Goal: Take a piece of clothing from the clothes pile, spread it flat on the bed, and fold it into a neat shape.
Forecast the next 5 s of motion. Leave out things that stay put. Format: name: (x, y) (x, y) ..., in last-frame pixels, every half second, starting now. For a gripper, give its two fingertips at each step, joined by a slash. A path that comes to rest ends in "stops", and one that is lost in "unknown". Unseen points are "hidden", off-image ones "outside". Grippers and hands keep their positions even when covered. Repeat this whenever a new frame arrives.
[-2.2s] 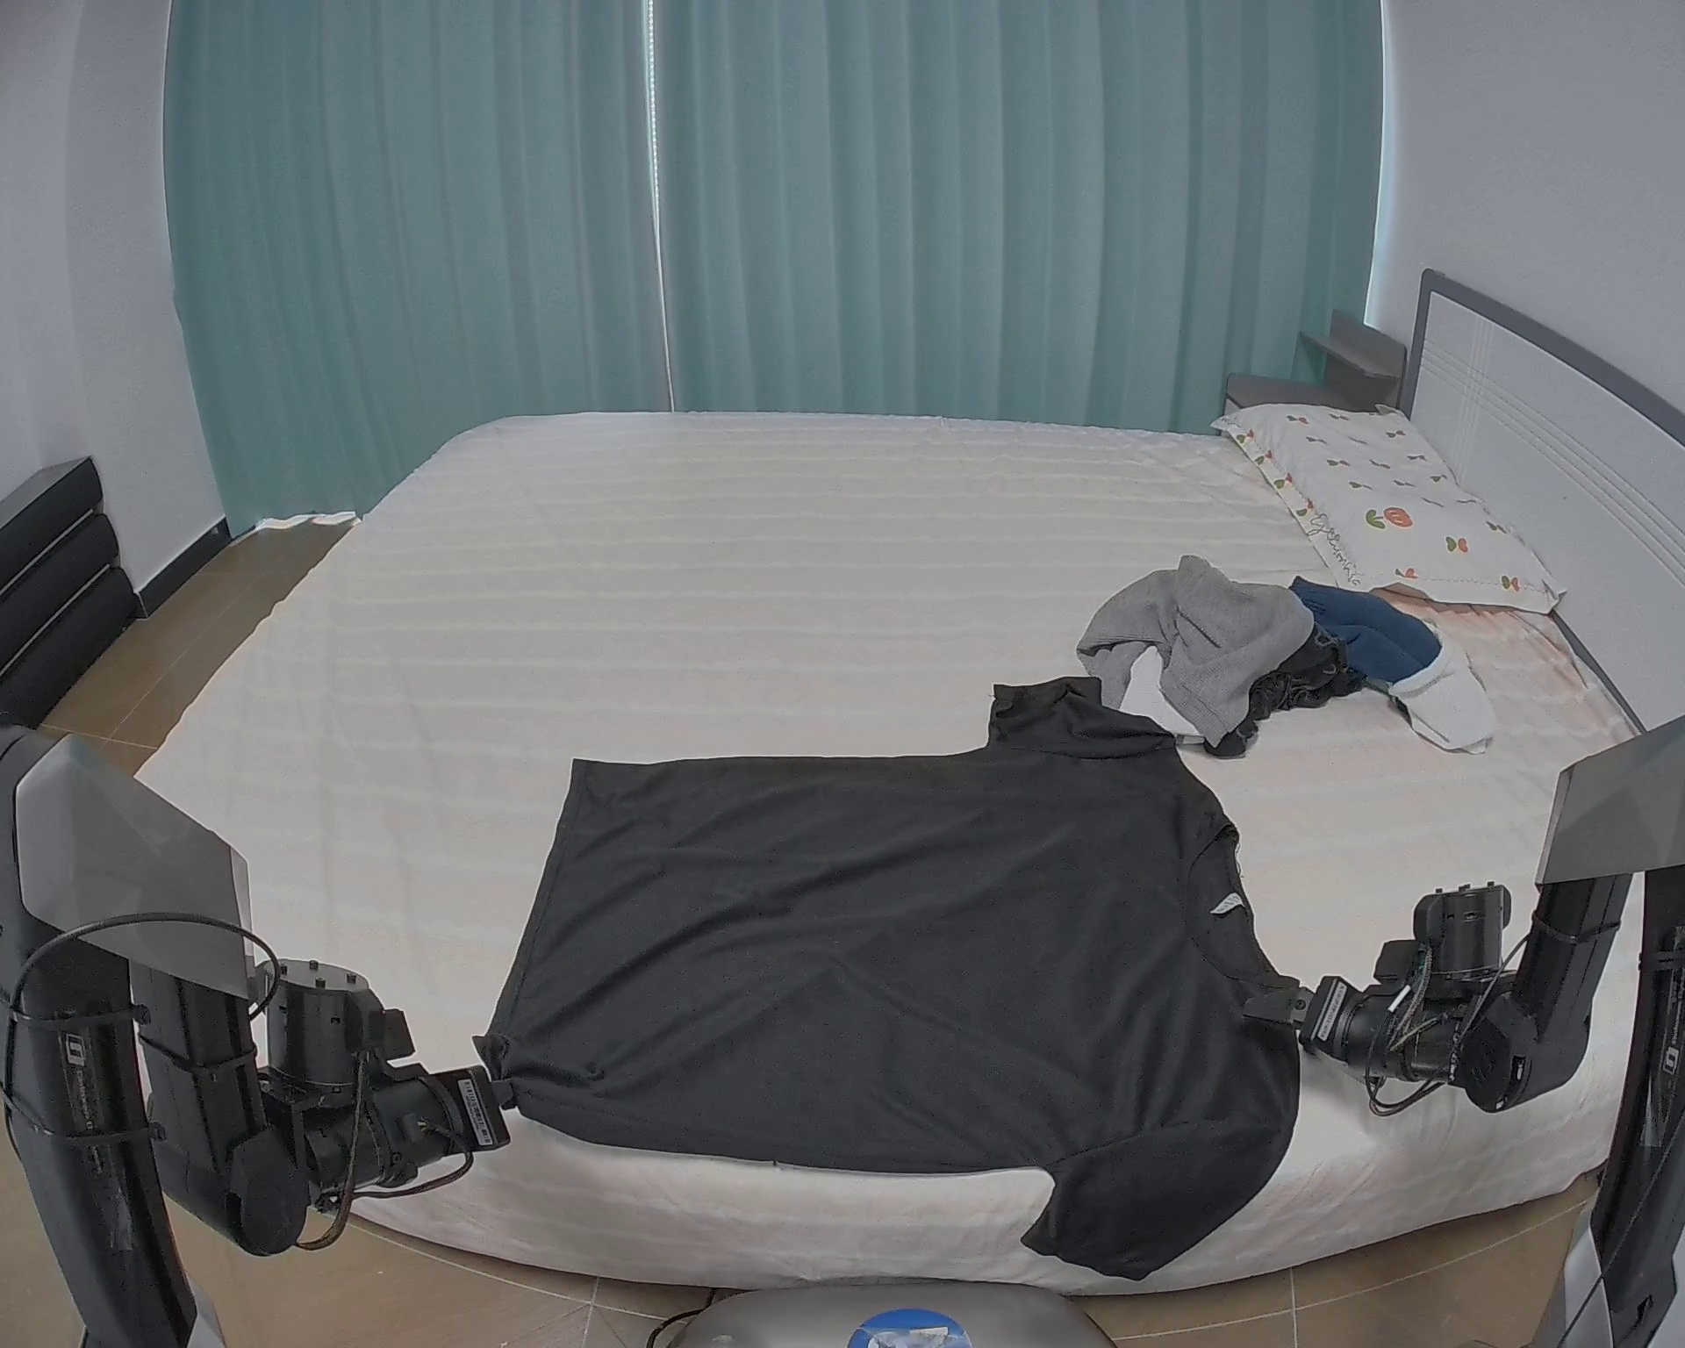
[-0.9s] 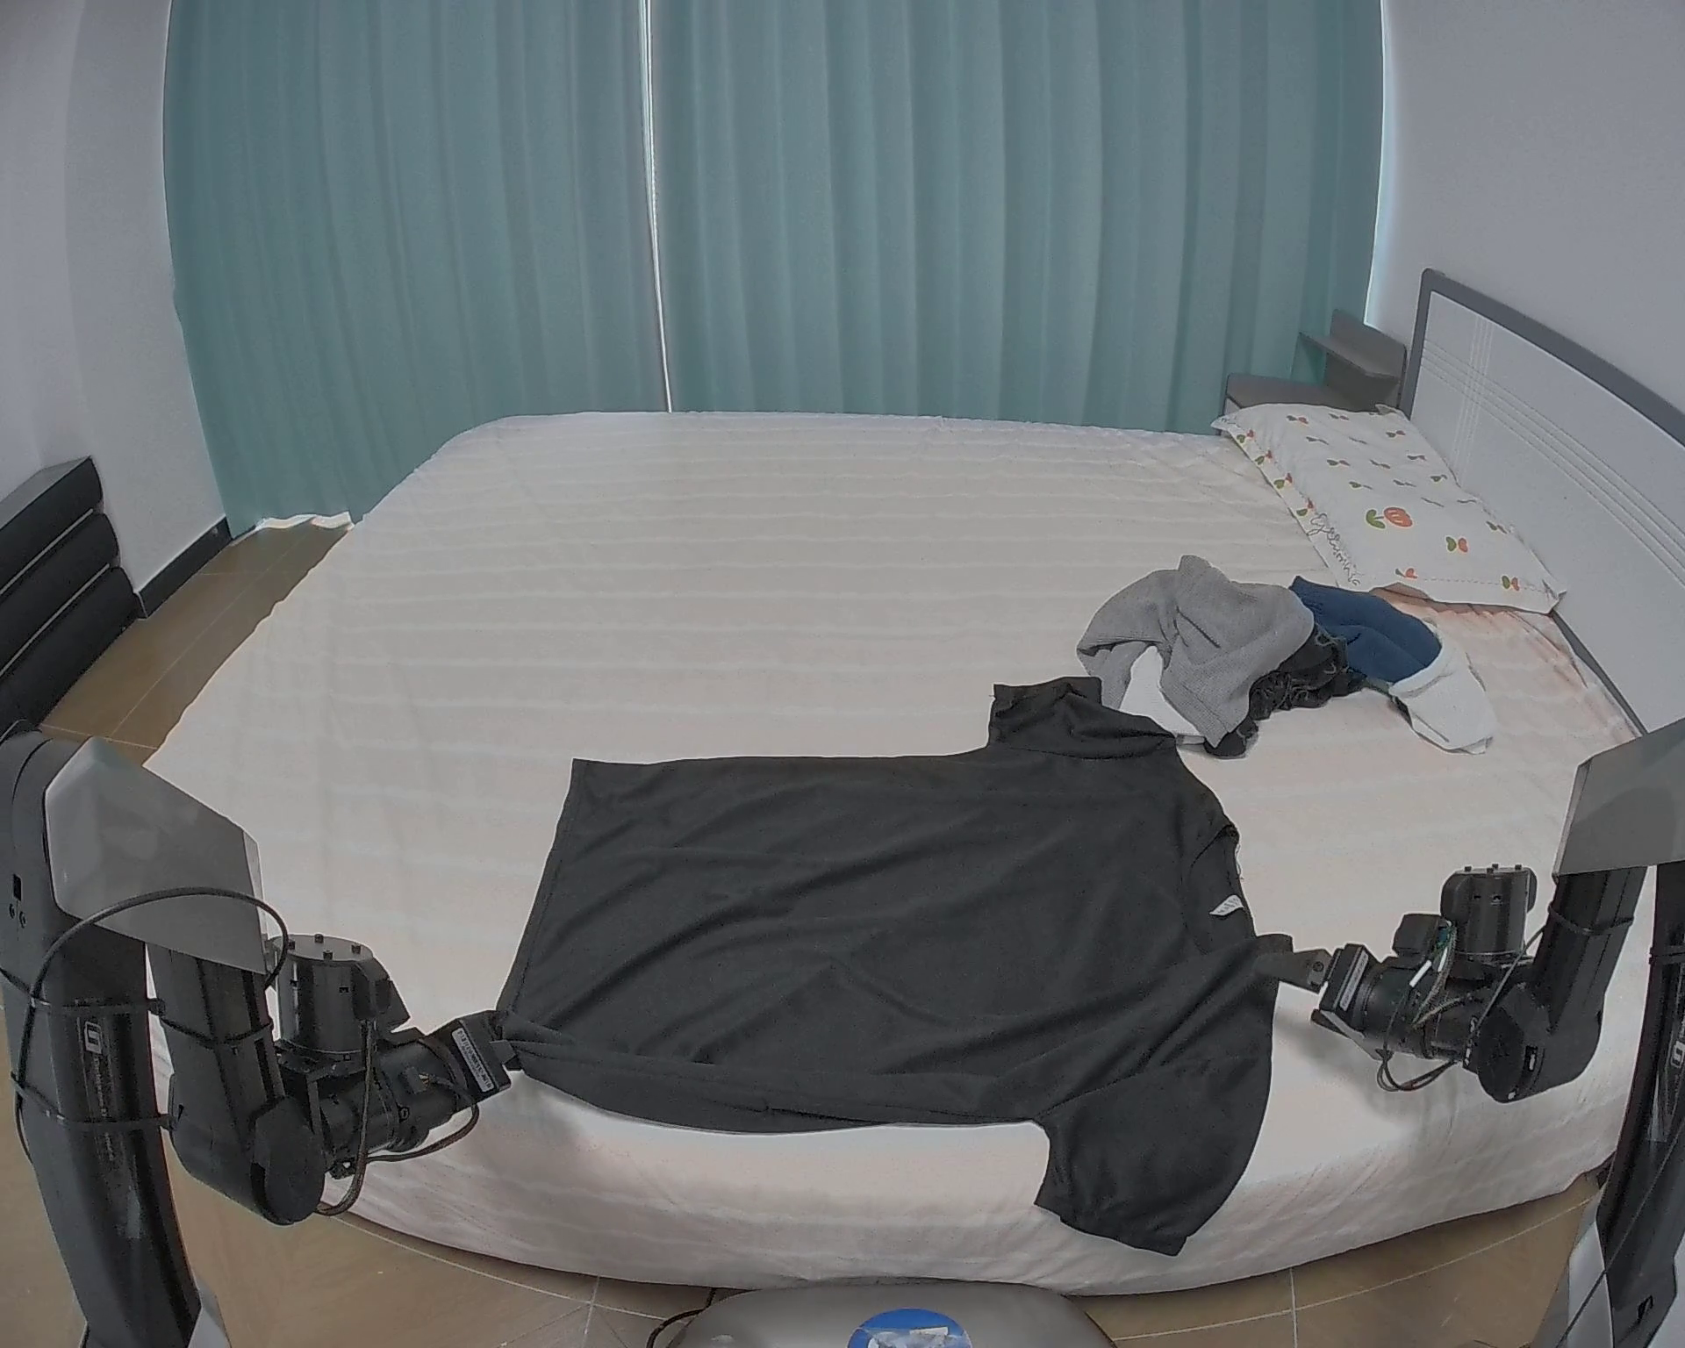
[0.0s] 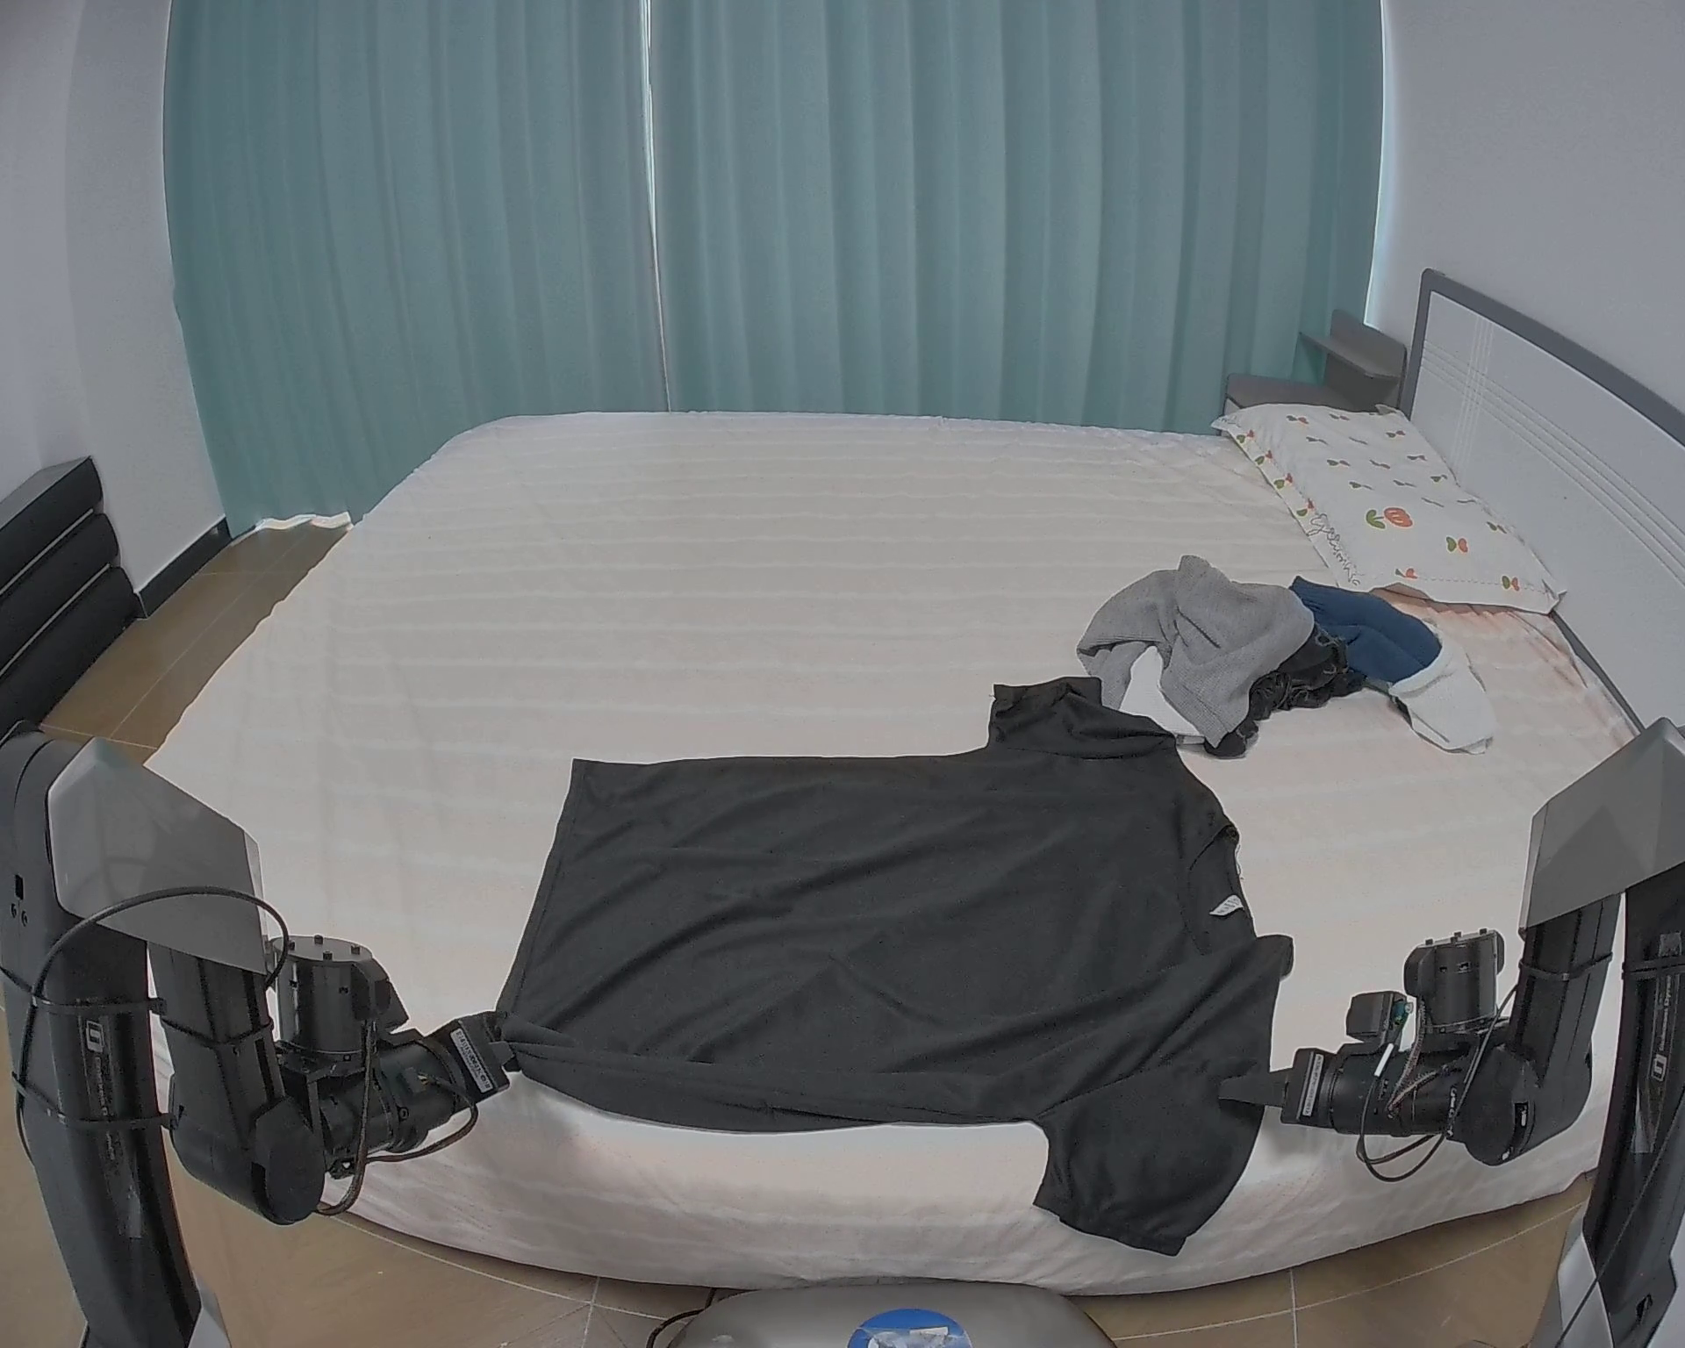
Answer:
black T-shirt: (927, 943) (932, 945) (935, 953) (932, 964) (929, 975) (925, 993) (921, 1014) (920, 1011) (923, 985) (921, 965) (916, 948)
robot's left gripper: (500, 1053)/(505, 1051) (492, 1055)/(497, 1052) (461, 1067)/(466, 1066) (428, 1085)/(434, 1085) (425, 1107)/(430, 1107) (420, 1166)/(426, 1167) (410, 1188)/(417, 1190) (404, 1182)/(411, 1184) (414, 1097)/(420, 1096) (425, 1039)/(430, 1037) (415, 1062)/(420, 1061)
robot's right gripper: (1225, 1075)/(1263, 1084) (1276, 1091)/(1280, 1091) (1301, 1111)/(1305, 1110) (1307, 1130)/(1311, 1128) (1311, 1159)/(1315, 1157) (1319, 1193)/(1324, 1191) (1331, 1211)/(1335, 1209) (1338, 1210)/(1342, 1207) (1338, 1157)/(1342, 1155) (1337, 988)/(1341, 989) (1335, 978)/(1339, 979)

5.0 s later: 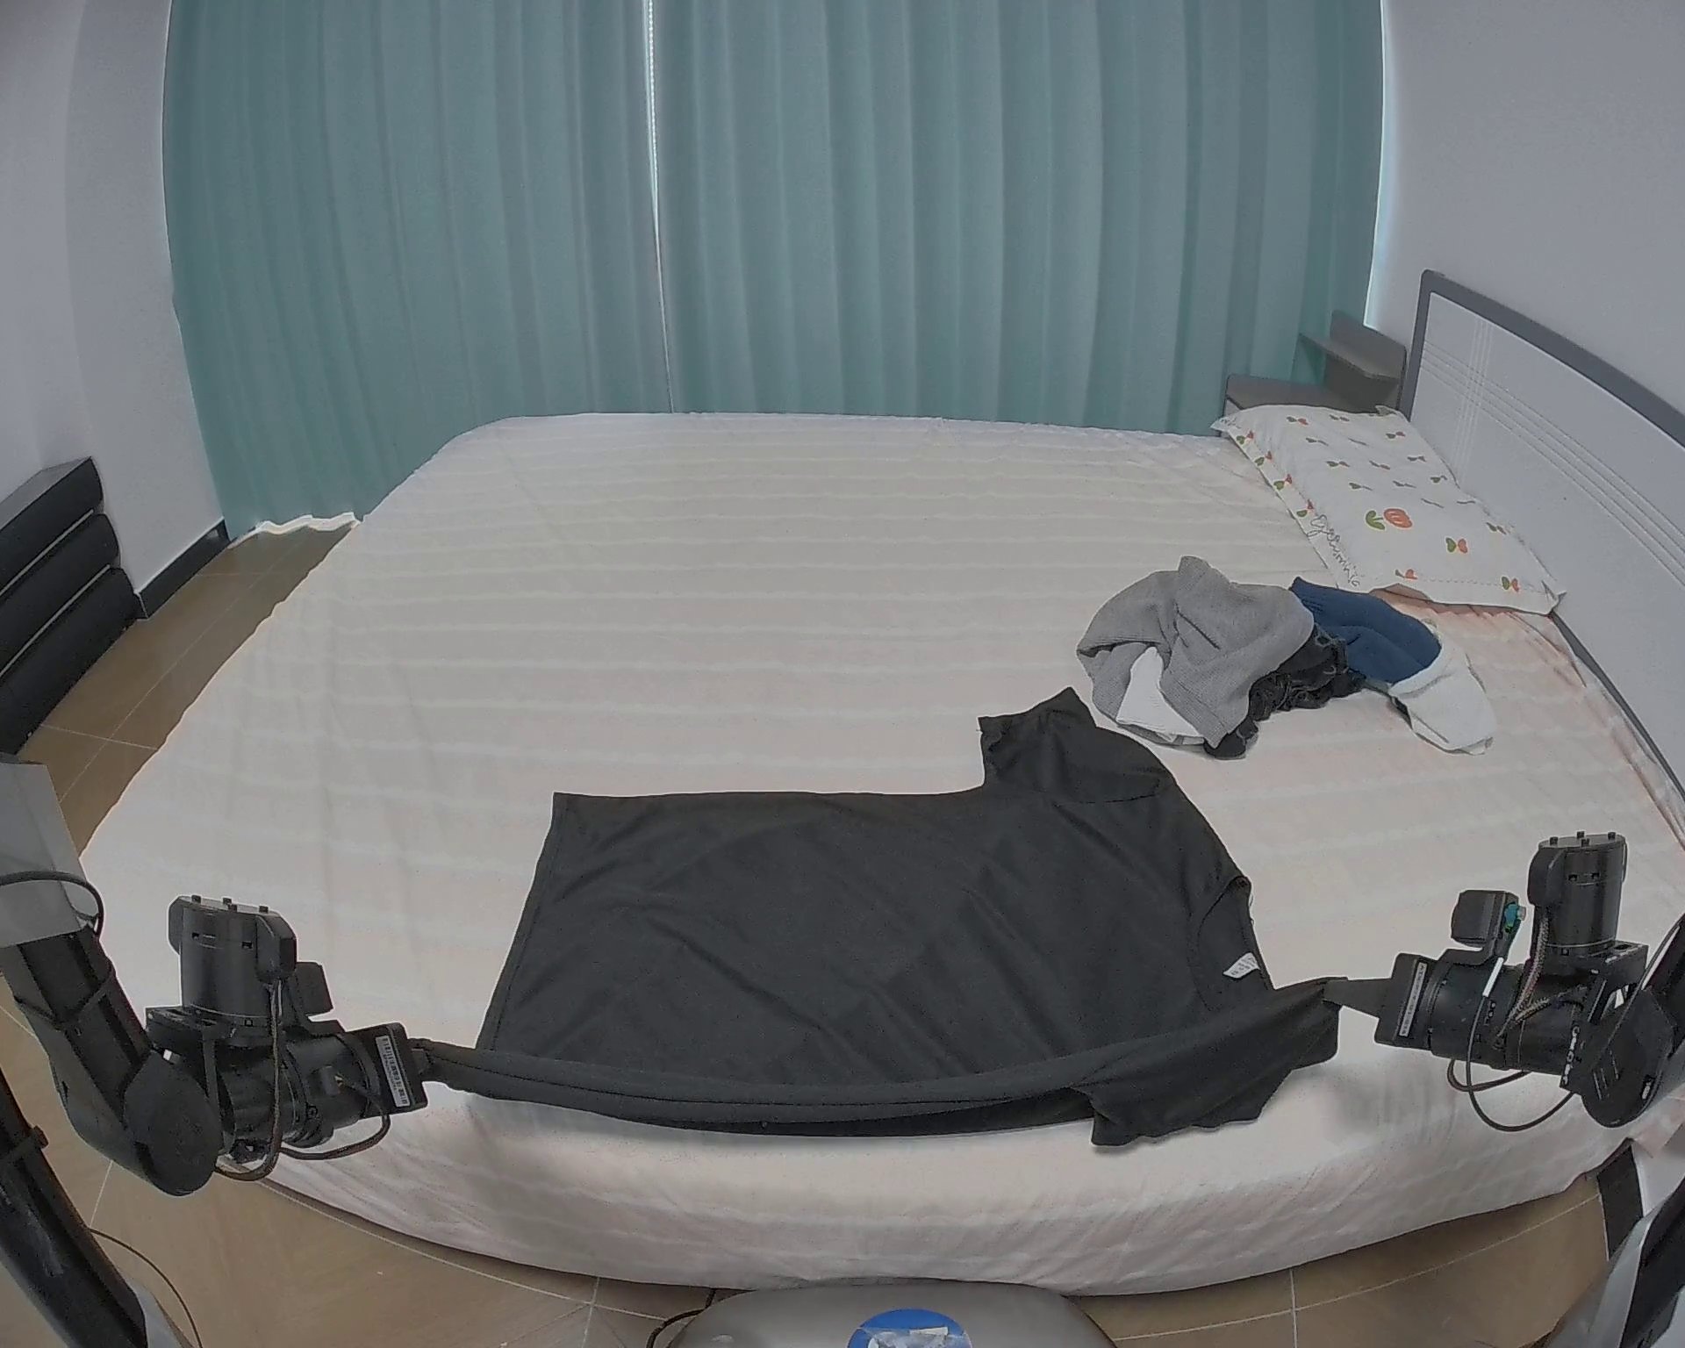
robot's left gripper: (415, 1062)/(420, 1061) (419, 1030)/(424, 1028) (451, 999)/(456, 996) (486, 955)/(490, 951) (476, 954)/(480, 949) (470, 939)/(474, 934) (495, 928)/(498, 923) (489, 950)/(520, 910) (475, 971)/(530, 883) (497, 969)/(551, 877) (515, 964)/(577, 877)
robot's right gripper: (1335, 978)/(1339, 979) (1337, 961)/(1341, 962) (1309, 912)/(1313, 913) (1273, 903)/(1277, 905) (1292, 884)/(1295, 886) (1295, 889)/(1298, 891) (1261, 884)/(1265, 886) (1232, 892)/(1236, 894) (1219, 843)/(1273, 902) stops

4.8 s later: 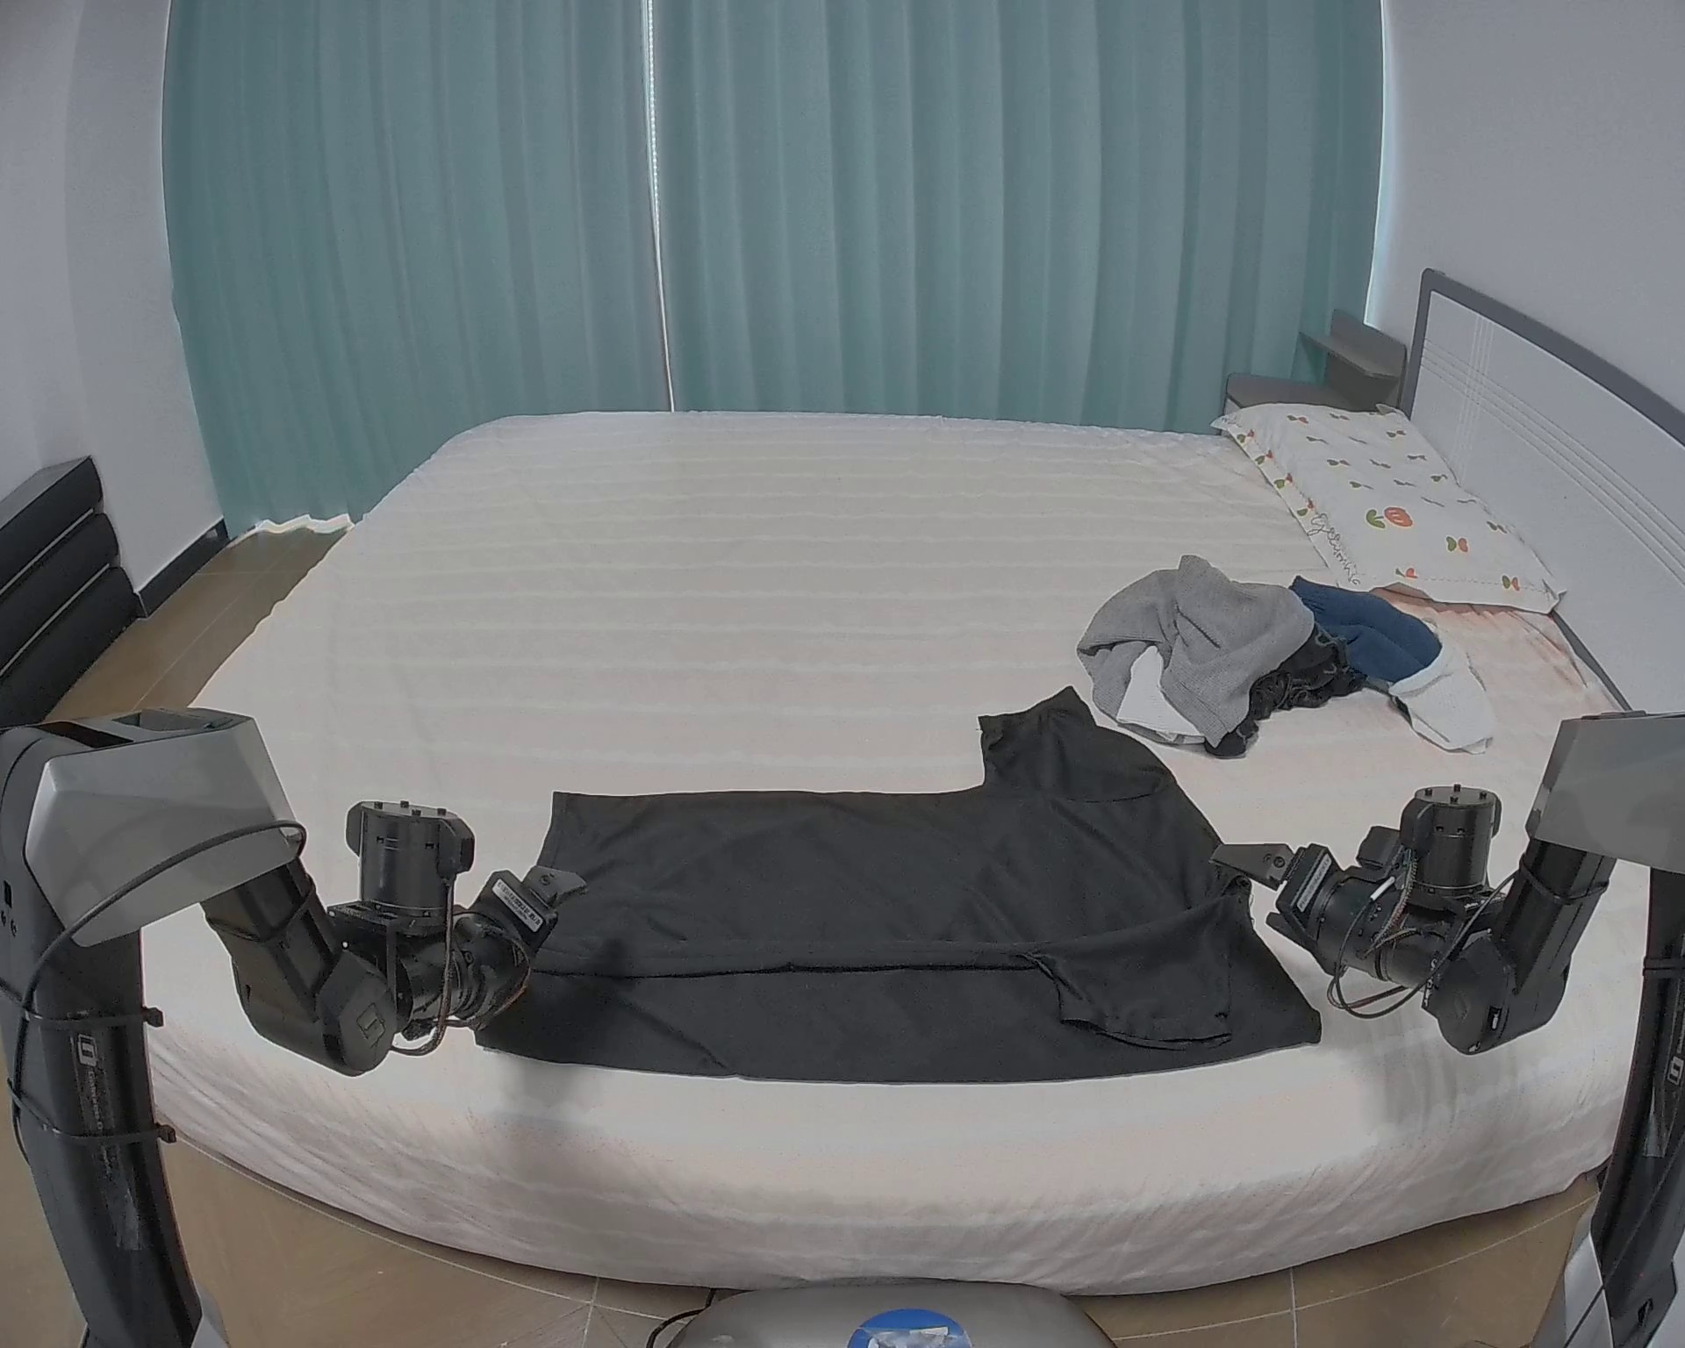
robot's left gripper: (515, 977)/(577, 889) (517, 954)/(582, 871) (500, 887)/(542, 792) (461, 913)/(496, 816) (461, 916)/(497, 819) (461, 915)/(497, 818) (461, 915)/(497, 818) (460, 915)/(497, 818) (465, 923)/(503, 826) (486, 932)/(532, 835) (507, 944)/(563, 852)
robot's right gripper: (1222, 844)/(1273, 907) (1217, 855)/(1268, 917) (1212, 864)/(1263, 926) (1190, 898)/(1246, 953) (1167, 975)/(1236, 1015) (1187, 1015)/(1207, 1024) (1217, 1037)/(1222, 1039) (1241, 1014)/(1245, 1015) (1215, 957)/(1289, 993) (1216, 891)/(1275, 951) (1210, 892)/(1268, 954)

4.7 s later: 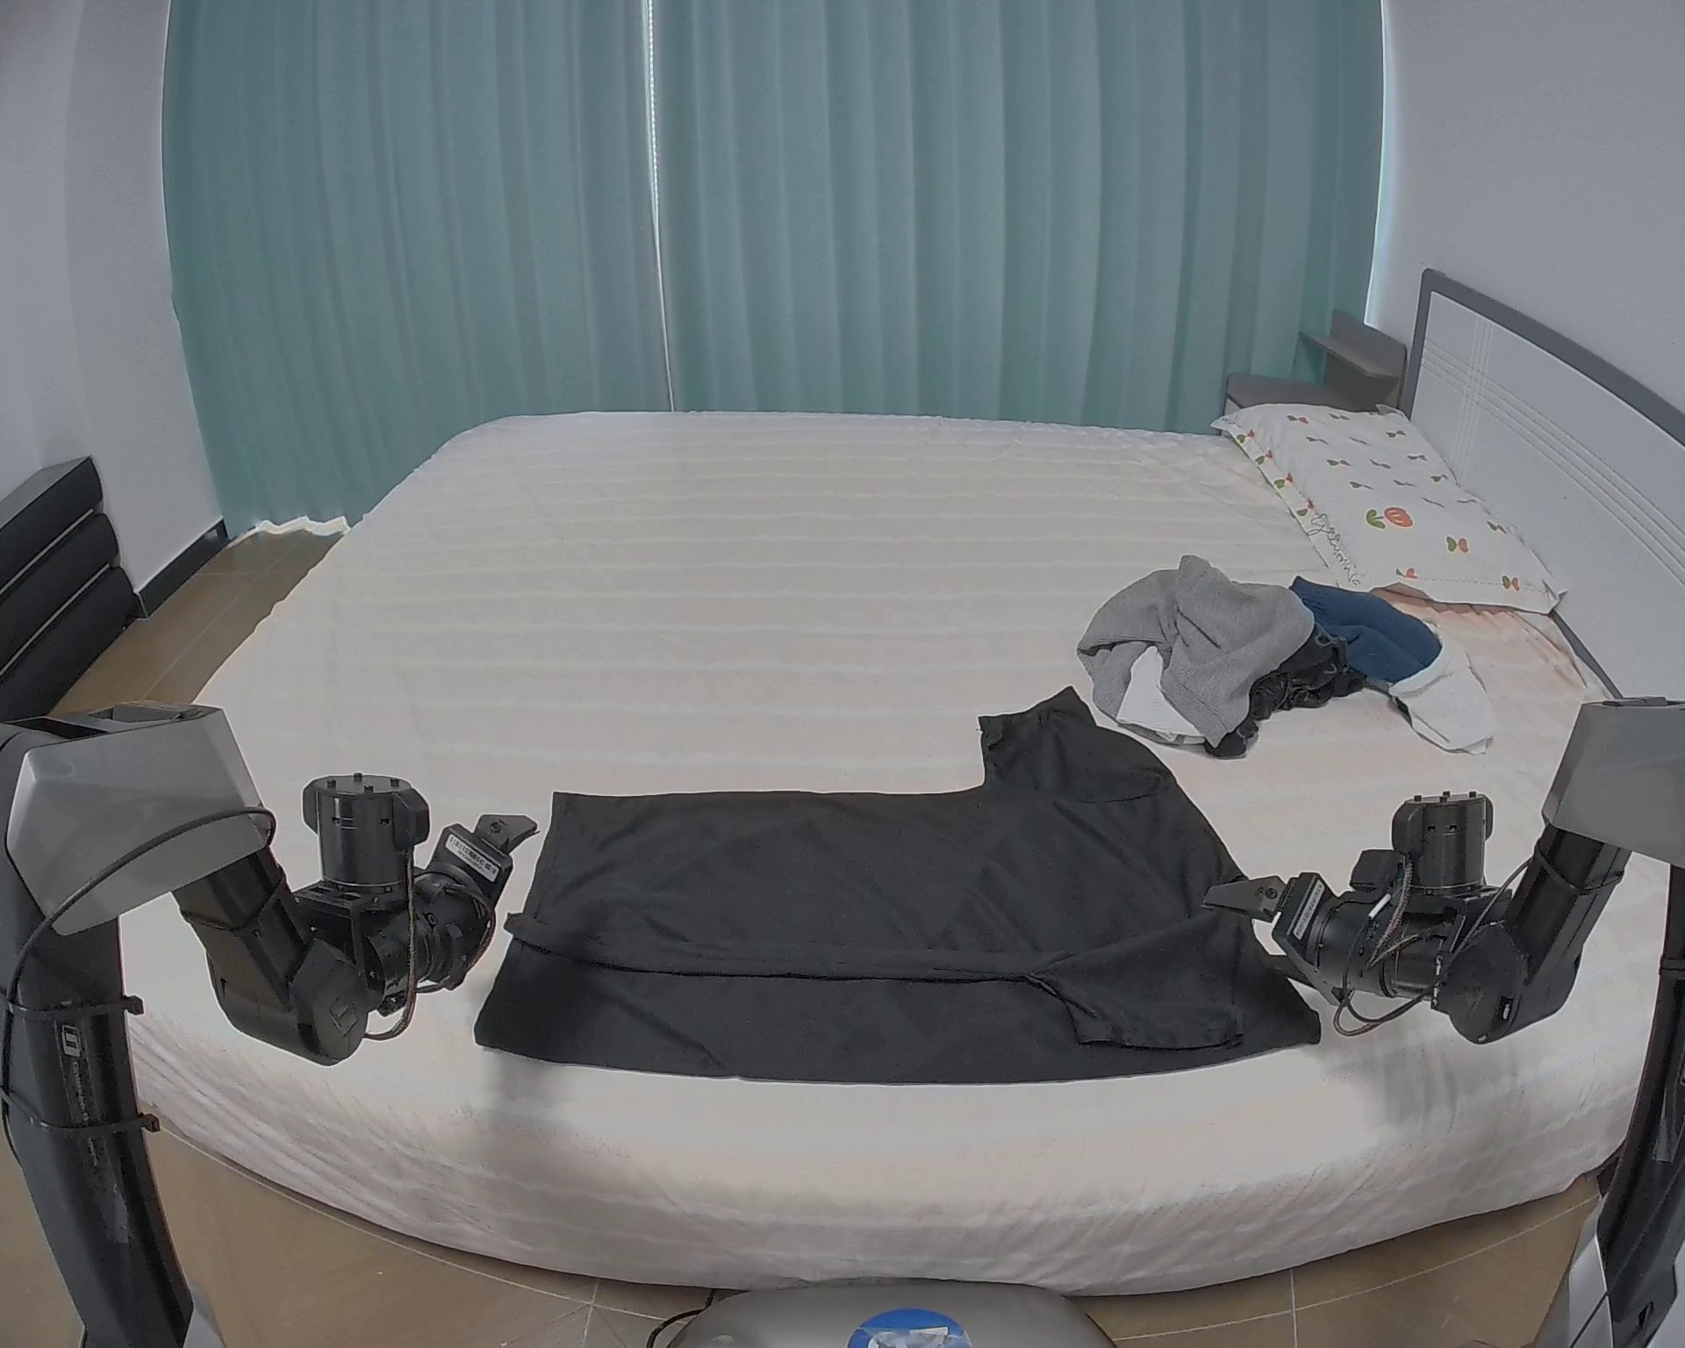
black T-shirt: (914, 921) (914, 938) (914, 955) stops
robot's left gripper: (486, 928)/(532, 830) (530, 961)/(595, 873) (633, 1008)/(717, 928) (688, 1022)/(790, 959) (673, 1004)/(773, 945) (596, 939)/(681, 871) (493, 895)/(557, 814) (502, 939)/(566, 859) (491, 964)/(564, 892) (512, 944)/(516, 940) (500, 936)/(504, 932)
robot's right gripper: (1214, 886)/(1271, 948) (1206, 898)/(1264, 958) (1192, 914)/(1252, 973) (1177, 931)/(1238, 988) (1174, 932)/(1237, 990) (1174, 932)/(1237, 990) (1174, 932)/(1236, 989) (1176, 928)/(1238, 986) (1182, 921)/(1243, 979) (1201, 880)/(1263, 938) (1200, 872)/(1265, 921)

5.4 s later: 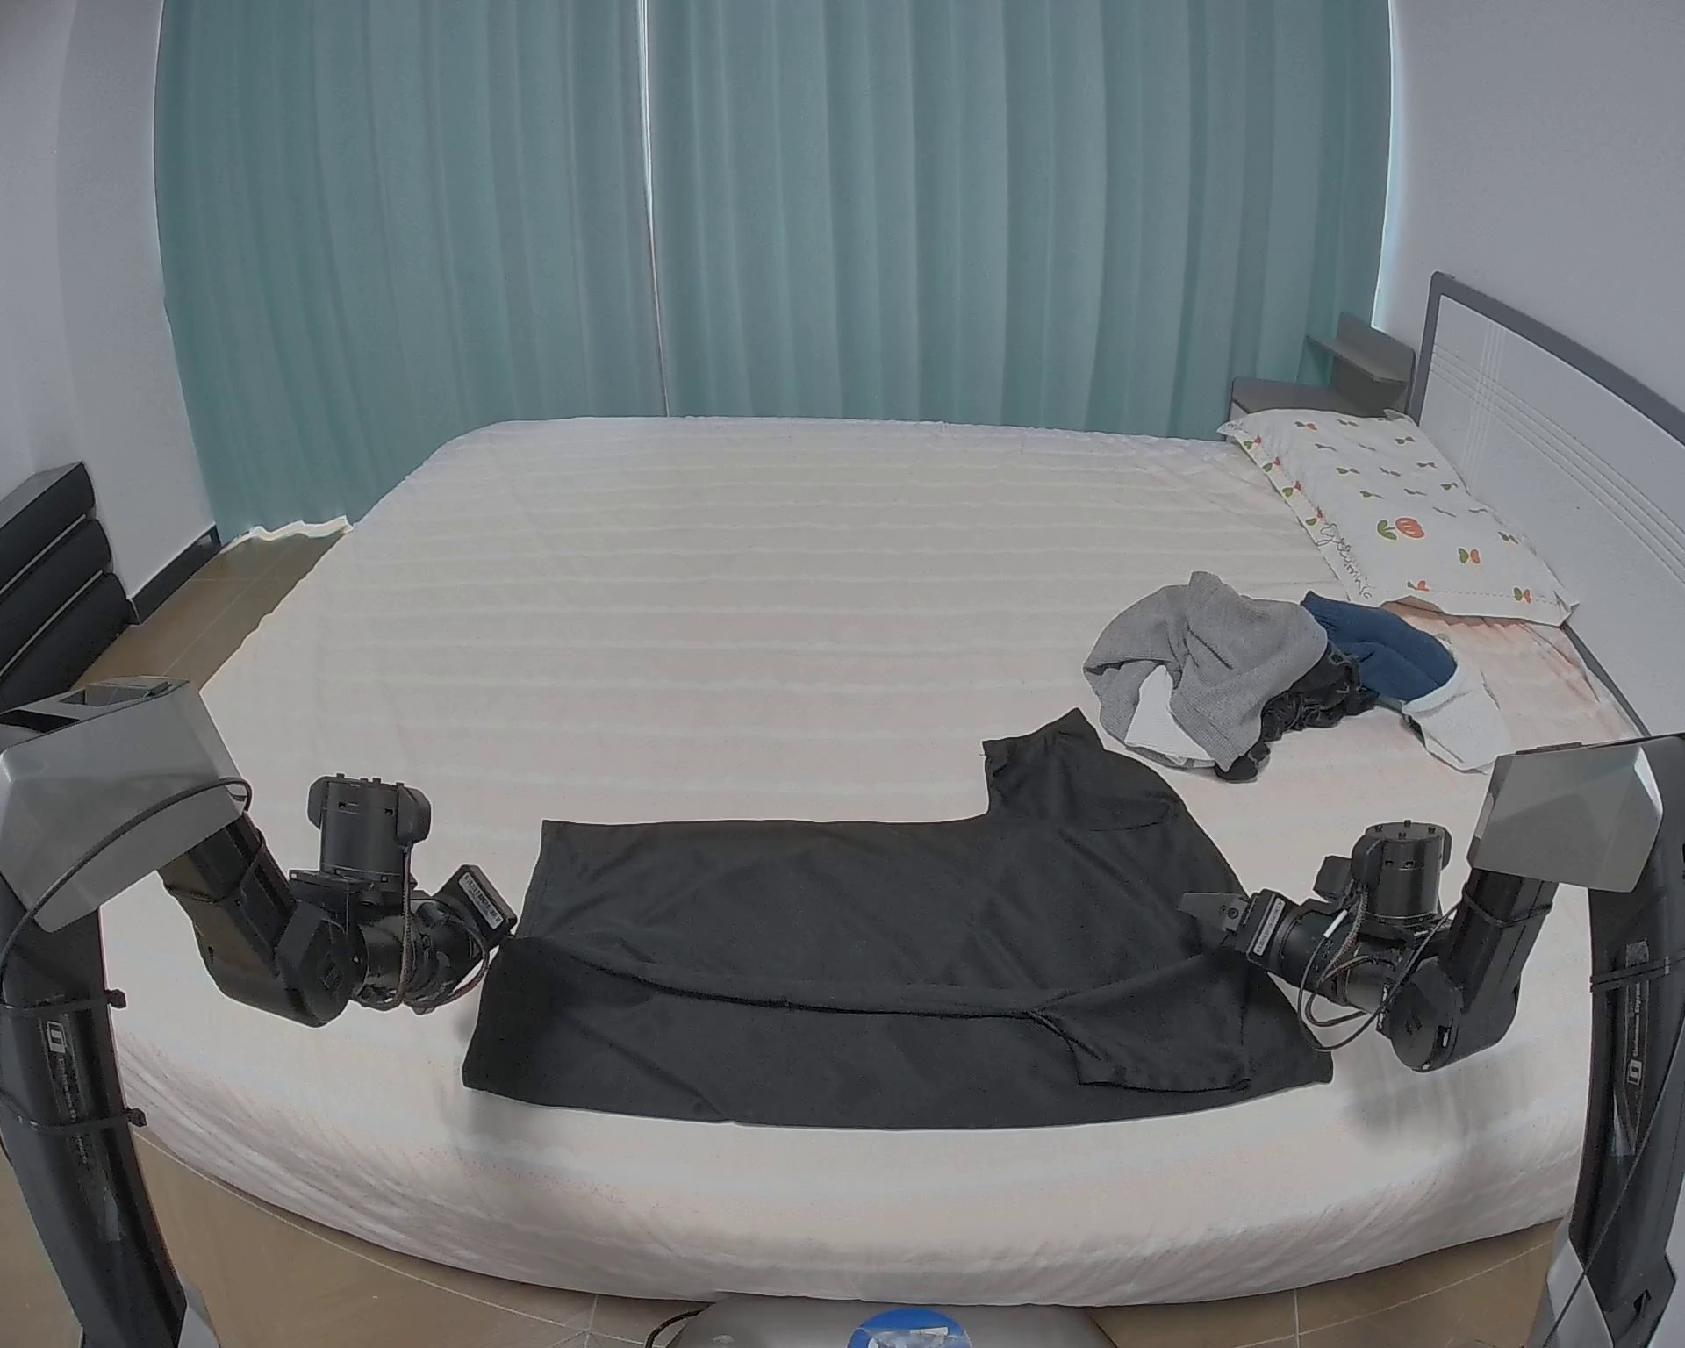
robot's left gripper: (499, 937)/(503, 933) (499, 939)/(503, 934) (496, 938)/(500, 934) (464, 964)/(469, 961) (444, 983)/(450, 980) (418, 1034)/(424, 1033) (407, 1069)/(414, 1069) (415, 1047)/(421, 1046) (464, 978)/(470, 975) (481, 970)/(486, 966) (456, 944)/(461, 941)
robot's right gripper: (1189, 890)/(1256, 927) (1229, 925)/(1243, 931) (1249, 923)/(1253, 925) (1277, 895)/(1280, 896) (1309, 878)/(1312, 879) (1343, 933)/(1346, 935) (1354, 994)/(1357, 996) (1334, 950)/(1337, 951) (1286, 910)/(1290, 911) (1269, 890)/(1272, 891) (1276, 872)/(1279, 874)

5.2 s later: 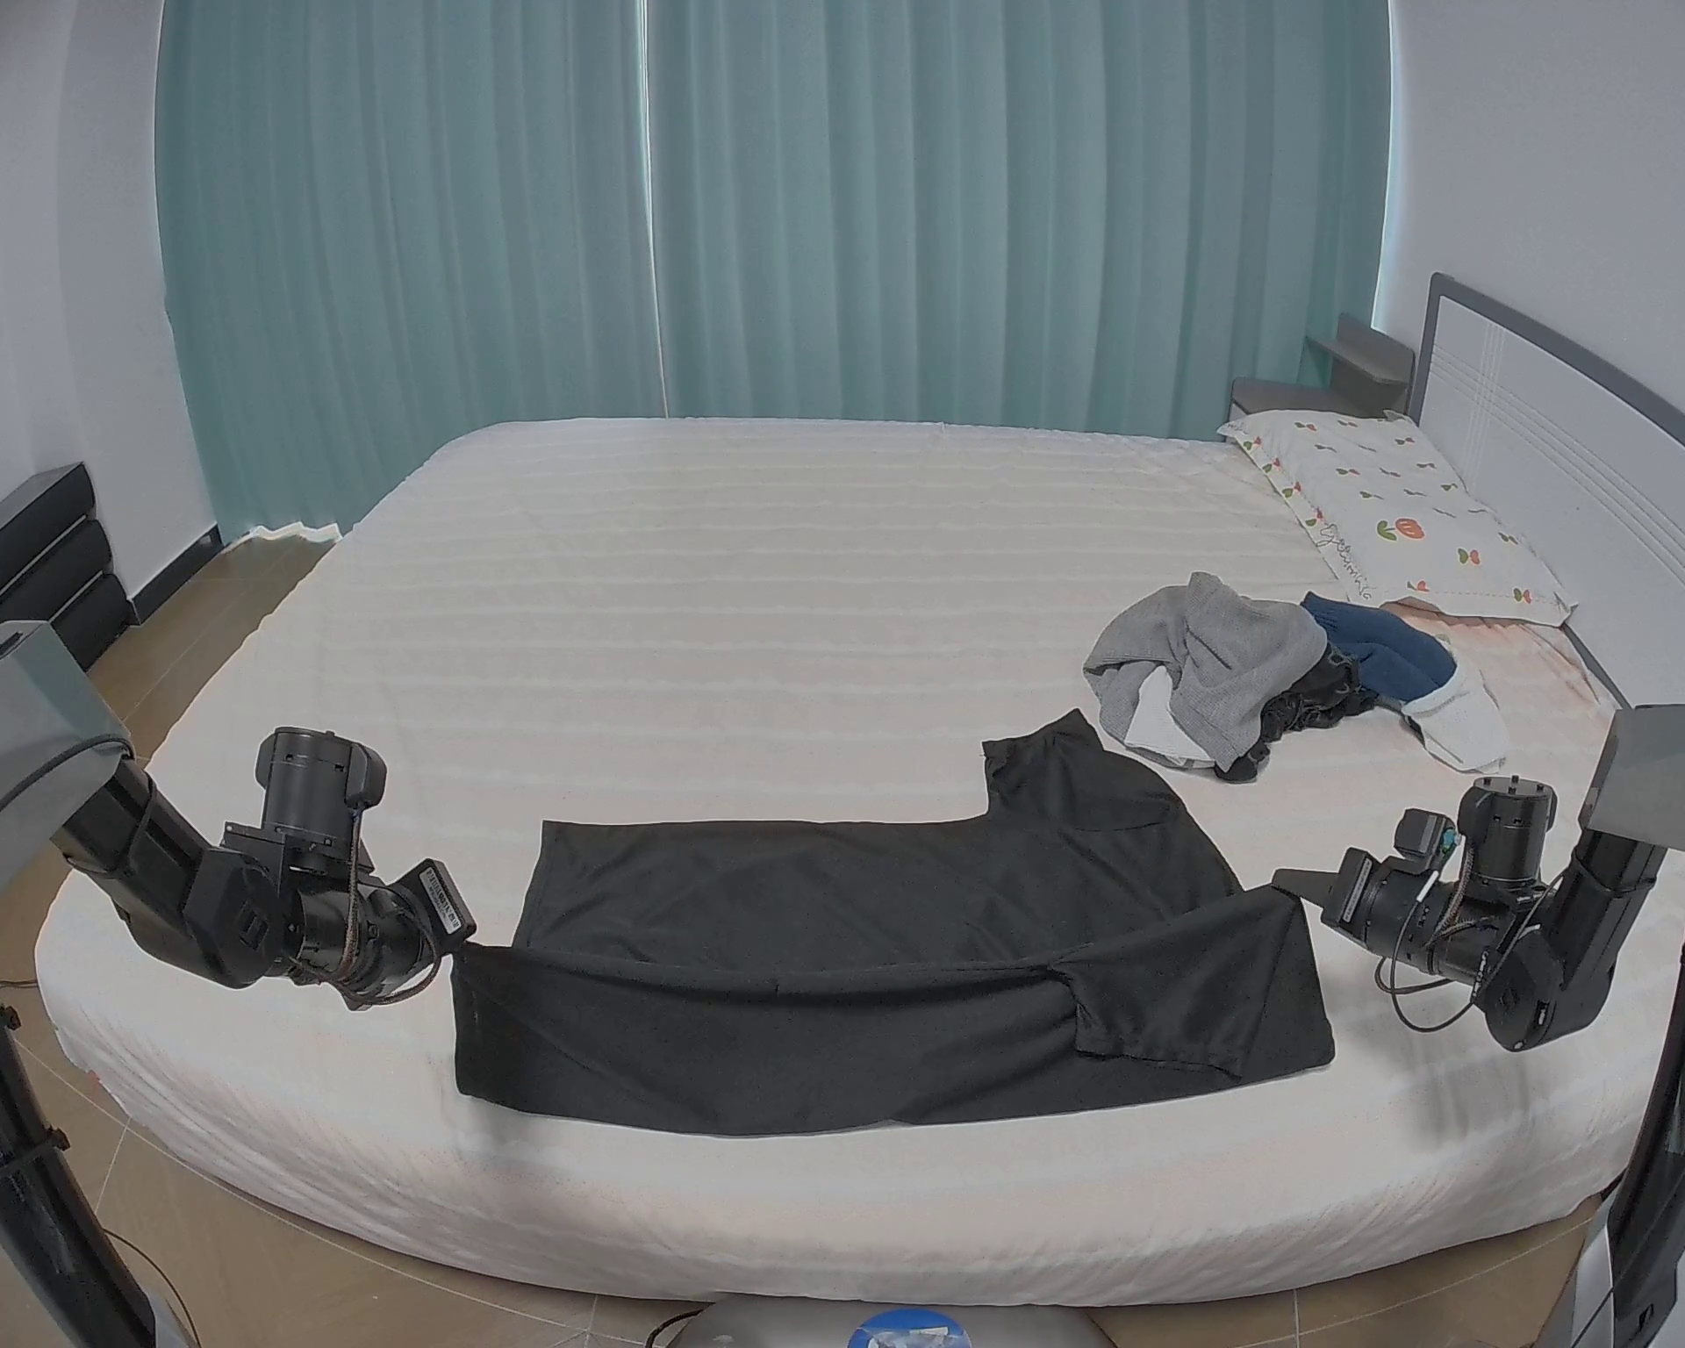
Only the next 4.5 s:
robot's left gripper: (453, 947)/(458, 943) (464, 947)/(469, 944) (499, 964)/(504, 961) (472, 1009)/(544, 961) (466, 956)/(532, 871) (462, 839)/(521, 752) (517, 835)/(577, 761) (534, 856)/(591, 794) (534, 821)/(537, 816) (527, 832)/(530, 828)
robot's right gripper: (1284, 866)/(1287, 867) (1280, 887)/(1283, 889) (1249, 895)/(1252, 897) (1228, 902)/(1253, 917) (1235, 854)/(1276, 915) (1238, 832)/(1268, 905) (1230, 838)/(1261, 910) (1228, 843)/(1259, 915) (1228, 839)/(1260, 911) (1199, 814)/(1247, 877)

